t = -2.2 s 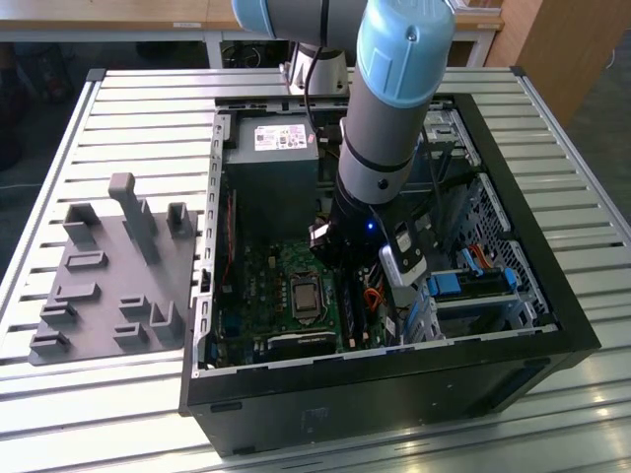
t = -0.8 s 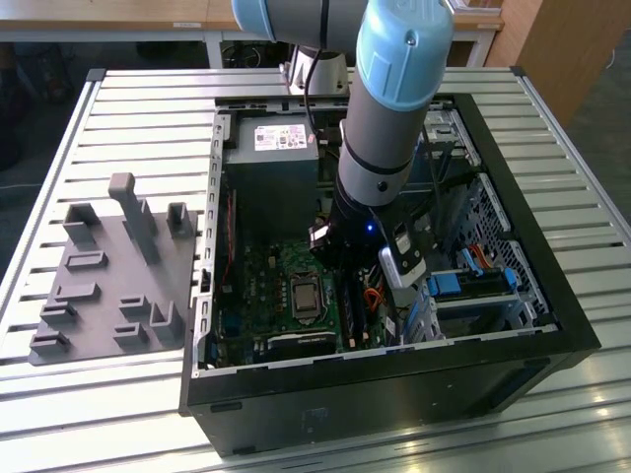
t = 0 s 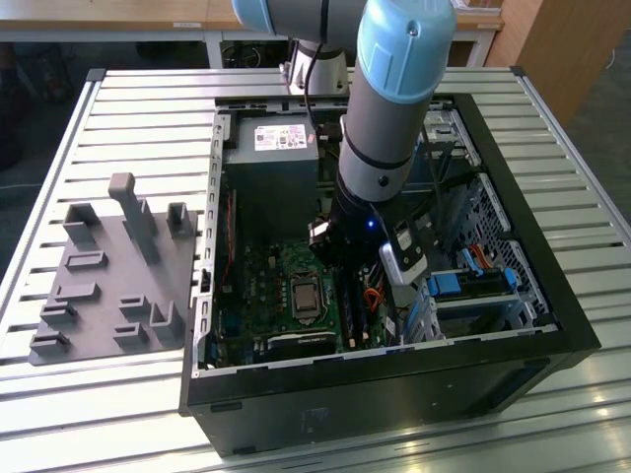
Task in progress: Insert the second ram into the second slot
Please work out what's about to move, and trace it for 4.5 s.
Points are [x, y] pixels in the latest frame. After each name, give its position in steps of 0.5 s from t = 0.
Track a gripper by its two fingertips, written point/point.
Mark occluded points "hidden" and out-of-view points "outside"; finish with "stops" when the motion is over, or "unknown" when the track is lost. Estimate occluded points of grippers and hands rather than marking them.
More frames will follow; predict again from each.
gripper: [342, 301]/[334, 301] [343, 296]/[335, 296] [341, 294]/[338, 294] [340, 294]/[339, 294] [339, 297]/[339, 297] [339, 299]/[338, 299] [339, 296]/[339, 296] [341, 289]/[340, 289] [342, 286]/[341, 286] [342, 283]/[342, 283]

